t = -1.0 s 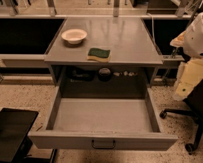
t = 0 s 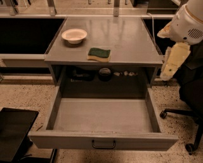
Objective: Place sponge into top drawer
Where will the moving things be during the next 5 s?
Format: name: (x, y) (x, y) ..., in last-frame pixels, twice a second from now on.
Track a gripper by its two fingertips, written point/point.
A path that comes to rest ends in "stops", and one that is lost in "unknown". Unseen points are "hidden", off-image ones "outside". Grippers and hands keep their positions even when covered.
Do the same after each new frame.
robot gripper with yellow fingers: (164, 78)/(158, 35) (147, 66)/(142, 31) (133, 60)/(130, 31) (123, 63)/(121, 37) (120, 63)/(119, 38) (104, 65)/(101, 40) (97, 65)/(93, 41) (94, 65)/(89, 41) (91, 66)/(86, 42) (93, 65)/(89, 41) (101, 63)/(100, 37)

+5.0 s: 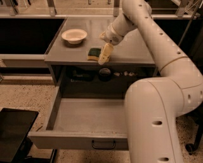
green and yellow sponge: (99, 55) (99, 55) (98, 54) (101, 53) (104, 52) (106, 55) (105, 63) (108, 85) (110, 92) (115, 103) (120, 115)
robot gripper with yellow fingers: (101, 63)/(100, 37) (99, 64)/(98, 41) (98, 60)/(98, 46) (100, 59)/(100, 45) (102, 57)/(103, 44) (104, 60)/(104, 45) (103, 69)/(104, 54) (106, 90)/(107, 76) (108, 97)/(108, 84) (113, 108)/(113, 95) (117, 119)/(118, 106)

